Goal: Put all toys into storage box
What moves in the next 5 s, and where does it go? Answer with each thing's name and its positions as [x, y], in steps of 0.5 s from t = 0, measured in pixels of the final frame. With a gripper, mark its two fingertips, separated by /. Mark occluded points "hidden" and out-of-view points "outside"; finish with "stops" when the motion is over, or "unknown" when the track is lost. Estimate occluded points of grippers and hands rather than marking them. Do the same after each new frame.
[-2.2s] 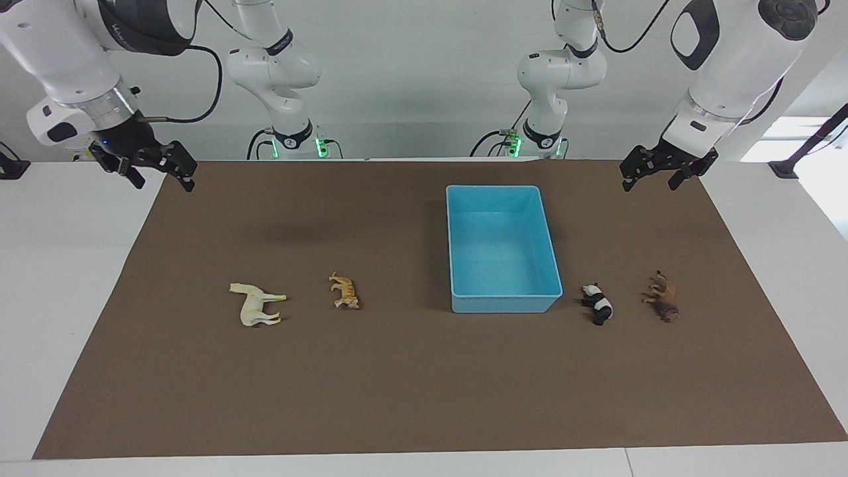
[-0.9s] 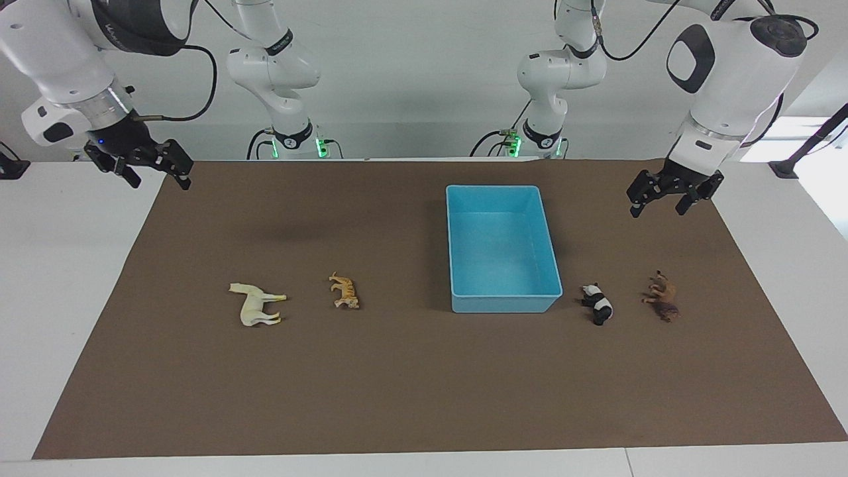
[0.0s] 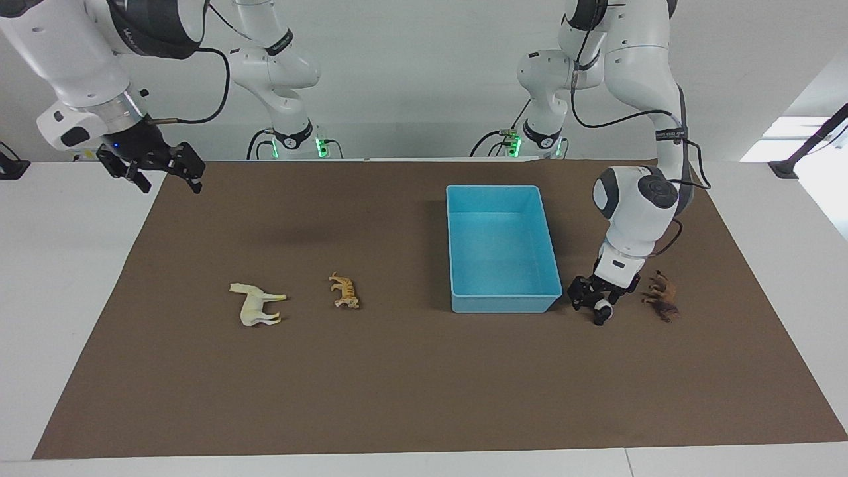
cream toy llama: [256, 305] [256, 305] [256, 305] [256, 305] [256, 305] [256, 306] [259, 303] [322, 275] [457, 225] [488, 223] [480, 248]
black and white toy panda: [598, 303] [598, 303] [598, 303] [597, 291] [551, 249] [509, 251] [507, 248] [507, 248] [507, 248] [507, 248] [518, 249]
robot's left gripper: [579, 309]/[612, 303] [580, 310]/[612, 304] [589, 311]/[606, 307] [613, 287]/[628, 283] [540, 250]/[555, 244] [538, 247]/[572, 235] [646, 265]/[685, 260] [665, 307]/[703, 302] [658, 308]/[693, 303] [657, 312]/[690, 307] [656, 316]/[687, 311]
robot's right gripper: [150, 191]/[197, 191] [193, 263]/[237, 261] [218, 294]/[260, 292] [228, 307]/[267, 304] [235, 311]/[273, 308] [241, 317]/[270, 314] [247, 317]/[262, 315] [324, 273]/[325, 273] [481, 236]/[482, 235] [484, 227]/[499, 229] [466, 214]/[504, 221]

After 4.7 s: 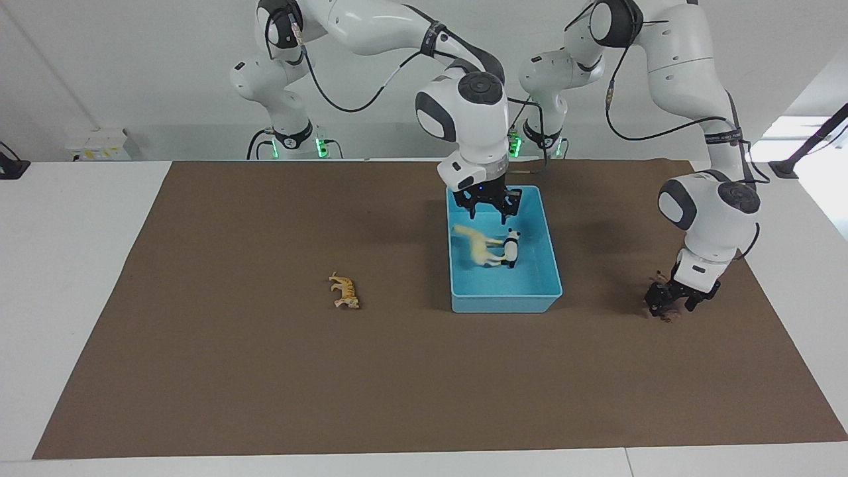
orange toy tiger: [344, 291] [344, 291] [344, 291] [344, 291] [344, 291] [347, 291] [404, 267] [470, 238] [502, 235] [502, 246] [502, 246]
brown toy lion: [661, 297] [661, 297] [664, 296] [646, 259] [574, 231] [516, 257] [509, 262] stops
robot's left gripper: [656, 314]/[689, 309] [661, 317]/[680, 314] [662, 316]/[676, 313] [639, 279]/[653, 273] [537, 251]/[551, 242] [544, 250]/[574, 232] [598, 211]/[638, 203] [604, 200]/[645, 196] stops
robot's right gripper: [473, 217]/[503, 222] [437, 228]/[475, 237] [336, 295]/[376, 296] [323, 300]/[361, 296] [324, 299]/[360, 293] [338, 297]/[355, 294] [340, 293]/[353, 291] [460, 238]/[474, 237] [493, 233]/[513, 234] [443, 220]/[483, 227] [262, 281]/[309, 276]

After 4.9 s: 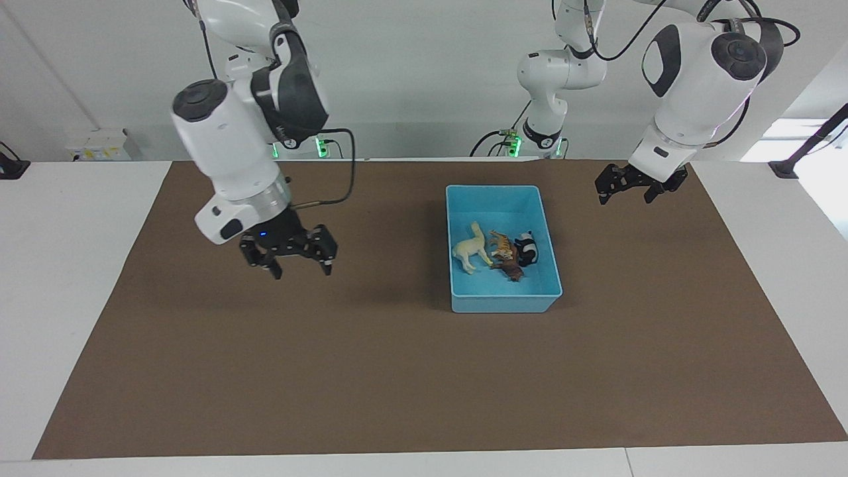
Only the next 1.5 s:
robot's right gripper: [281, 276]/[327, 272] [186, 251]/[236, 249] [166, 176]/[215, 175] [169, 183]/[218, 182]

